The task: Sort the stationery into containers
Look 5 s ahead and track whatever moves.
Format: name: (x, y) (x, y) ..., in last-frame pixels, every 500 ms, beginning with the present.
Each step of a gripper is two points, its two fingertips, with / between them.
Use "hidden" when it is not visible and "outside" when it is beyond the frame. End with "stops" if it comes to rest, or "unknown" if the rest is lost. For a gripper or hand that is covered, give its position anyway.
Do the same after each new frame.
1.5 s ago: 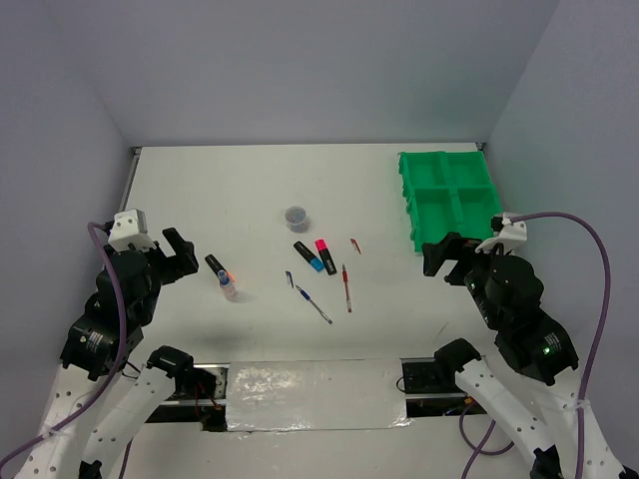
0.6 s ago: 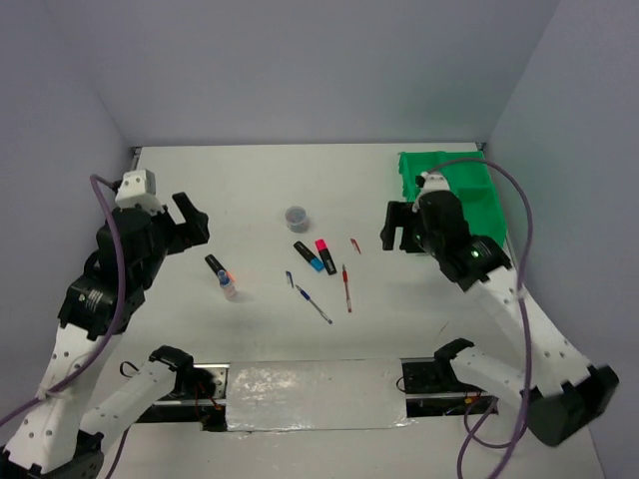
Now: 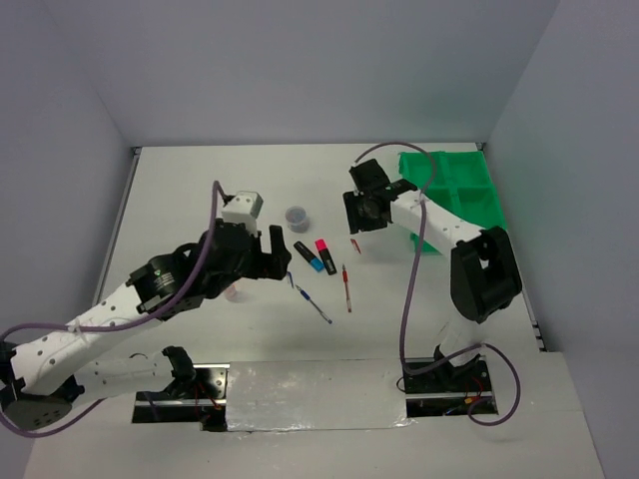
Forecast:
red pen: (346, 288) (346, 288) (346, 288) (346, 288) hidden (346, 288) (346, 288) (341, 295) (355, 299) (378, 305) (382, 301)
red pen cap: (355, 245) (355, 245) (355, 245) (358, 245) (401, 208) (417, 220) (412, 223) (414, 223) (413, 226) (412, 233) (407, 242)
robot's left gripper: (252, 248)/(288, 254) (273, 267)/(309, 277) (276, 272)/(312, 282) (287, 282)/(321, 292) (325, 295)/(358, 306) (338, 287)/(365, 289) (337, 288)/(353, 288) (346, 289)/(348, 289) (358, 292)/(359, 292) (377, 306)/(378, 307) (382, 307)/(383, 308)
robot's right gripper: (353, 232)/(367, 229) (350, 248)/(363, 244) (354, 245)/(355, 245) (357, 245)/(357, 245) (403, 203)/(403, 203) (420, 218)/(420, 218) (413, 221)/(413, 221) (416, 219)/(416, 219) (422, 220)/(422, 220) (415, 230)/(415, 230) (412, 241)/(412, 241)

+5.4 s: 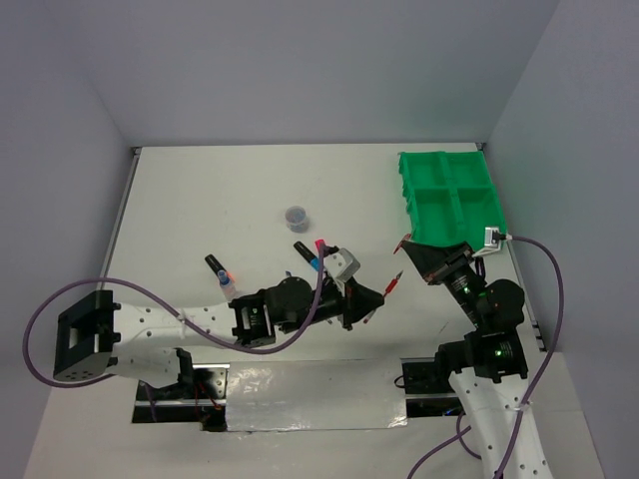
red pen: (383, 297) (382, 290) (380, 283) (379, 276) (382, 272) (382, 270) (379, 270) (376, 267) (355, 255) (343, 267) (336, 265)
red pen cap: (401, 243) (400, 243) (399, 243) (398, 242) (397, 244) (394, 245) (390, 247) (386, 246) (367, 254) hidden hidden
robot's left gripper: (381, 296)/(382, 297) (380, 281)/(381, 282) (378, 277)/(379, 278) (378, 275)/(379, 276) (382, 272)/(383, 273) (380, 269)/(381, 270) (377, 269)/(378, 270) (376, 266)/(377, 267) (372, 257)/(372, 257) (373, 221)/(373, 221) (332, 225)/(355, 233)
robot's right gripper: (404, 241)/(404, 241) (400, 240)/(400, 240) (401, 239)/(401, 239) (401, 239)/(401, 239) (399, 240)/(399, 240) (395, 244)/(395, 244) (391, 246)/(391, 246) (387, 245)/(387, 245) (374, 252)/(374, 252) (355, 276)/(355, 276) (356, 279)/(367, 279)

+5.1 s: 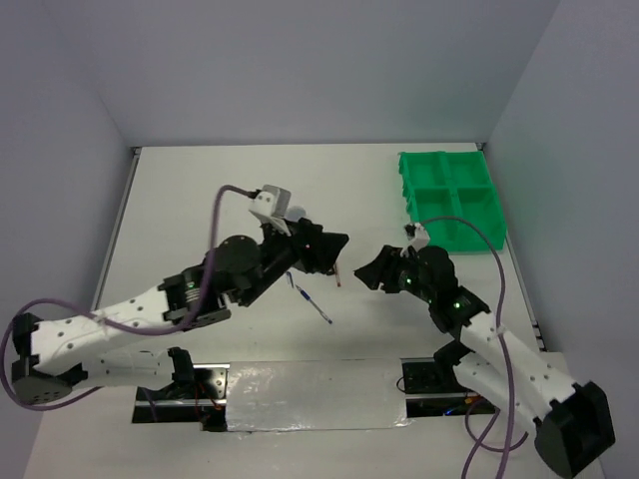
red pen: (335, 262) (335, 262) (335, 262) (342, 261) (367, 242) (414, 212) (438, 211) (435, 216) (432, 223) stops
red pen cap: hidden (332, 245) hidden hidden (382, 207) (406, 192) hidden hidden hidden (436, 217) (436, 217)
robot's left gripper: (321, 225)/(346, 233) (265, 177)/(292, 173) (255, 192)/(290, 193) (247, 191)/(280, 191) (247, 206)/(280, 209) (256, 254)/(292, 256) (268, 267)/(302, 271) (267, 278)/(299, 283) (262, 285)/(294, 290) (250, 288)/(283, 285) (261, 272)/(294, 264)
robot's right gripper: (355, 271)/(370, 272) (344, 255)/(361, 253) (335, 255)/(353, 252) (339, 255)/(345, 254) (349, 255)/(349, 255) (428, 198)/(428, 198) (443, 208)/(443, 208) (437, 215)/(437, 215) (427, 212)/(442, 219) (414, 177)/(439, 185) (353, 278)/(376, 269)

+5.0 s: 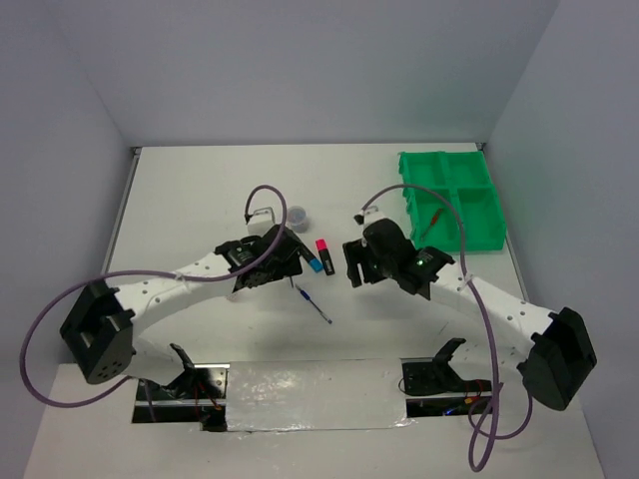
blue pen: (313, 304) (313, 304) (313, 304) (313, 304) (313, 304) (313, 304) (311, 305) (296, 306) (295, 292) (297, 281) (298, 278)
blue pen cap: (290, 279) (290, 279) (290, 279) (288, 279) hidden hidden hidden (290, 232) (293, 231) stops
robot's left gripper: (259, 272)/(292, 265) (266, 282)/(294, 275) (279, 280)/(294, 276) (282, 277)/(282, 277) (267, 263)/(267, 263) (246, 244)/(246, 244) (240, 238)/(240, 238) (283, 228)/(283, 228) (291, 229)/(291, 229) stops
robot's right gripper: (350, 273)/(373, 265) (363, 274)/(387, 265) (363, 276)/(386, 267) (347, 289)/(367, 278) (323, 311)/(341, 297) (306, 305)/(313, 298) (313, 309)/(313, 309) (291, 306)/(291, 306) (293, 286)/(294, 286) (296, 275)/(296, 274) (297, 274)/(297, 273)

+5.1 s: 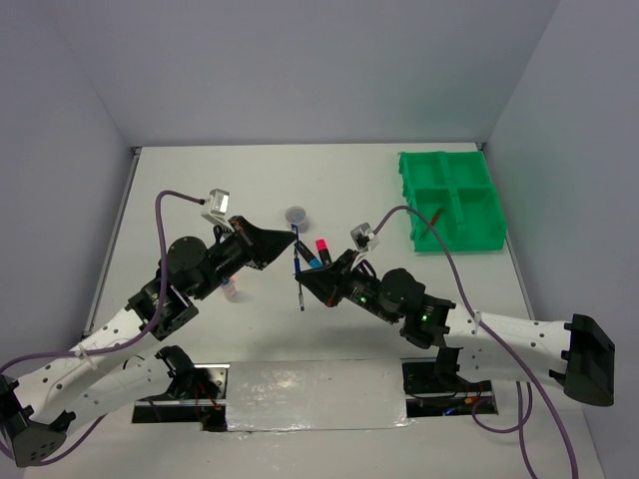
blue pen: (299, 277) (300, 272) (301, 266) (302, 259) (302, 250) (300, 248) (298, 249) (339, 222) (405, 197) (445, 204) (437, 210)
blue pen cap: (296, 236) (296, 236) (297, 237) (296, 233) (294, 224) (291, 223) (290, 225) (337, 199) (391, 173) hidden hidden
robot's left gripper: (293, 234)/(293, 234) (293, 234)/(293, 234) (295, 236)/(295, 236) (295, 234)/(295, 234) (293, 226)/(293, 226) (293, 223)/(293, 223) (284, 234)/(292, 235) (262, 242)/(288, 245) (198, 270)/(232, 271) (200, 274)/(234, 278) (204, 273)/(237, 279)
robot's right gripper: (297, 273)/(297, 273) (298, 268)/(298, 268) (299, 260)/(299, 260) (300, 254)/(300, 253) (300, 242)/(300, 242) (297, 240)/(297, 240) (295, 245)/(295, 245) (307, 230)/(307, 230) (426, 192)/(427, 192) (446, 208)/(447, 208) (439, 209)/(439, 210)

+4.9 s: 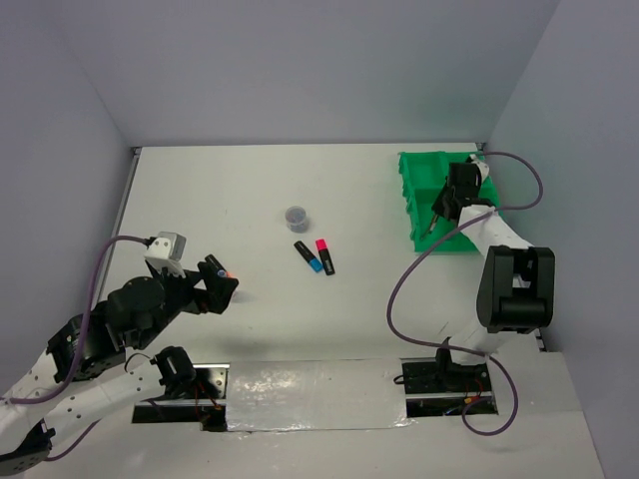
blue pen: (439, 208) (427, 219) (423, 221) (423, 221) (423, 221) (423, 221) hidden (423, 221) stops
pink-capped black highlighter: (326, 256) (326, 256) (326, 256) (326, 256) (326, 256) (328, 256) (363, 229) (425, 153) (428, 151) (425, 172) (424, 181)
robot's left gripper: (203, 274)/(237, 279) (204, 274)/(238, 280) (206, 274)/(239, 281) (187, 268)/(226, 265) (150, 247)/(189, 231) (156, 258)/(192, 245) (156, 252)/(193, 239) (167, 250)/(203, 240) (172, 250)/(209, 242) (174, 249)/(210, 242) (151, 257)/(188, 243)
robot's right gripper: (441, 209)/(442, 209) (431, 213)/(436, 216) (430, 209)/(439, 214) (356, 199)/(383, 197) (315, 249)/(337, 241) (321, 256)/(333, 251) (353, 233)/(361, 232) (430, 144)/(438, 147) (426, 145)/(433, 148) (414, 151)/(434, 156) (298, 224)/(325, 209)

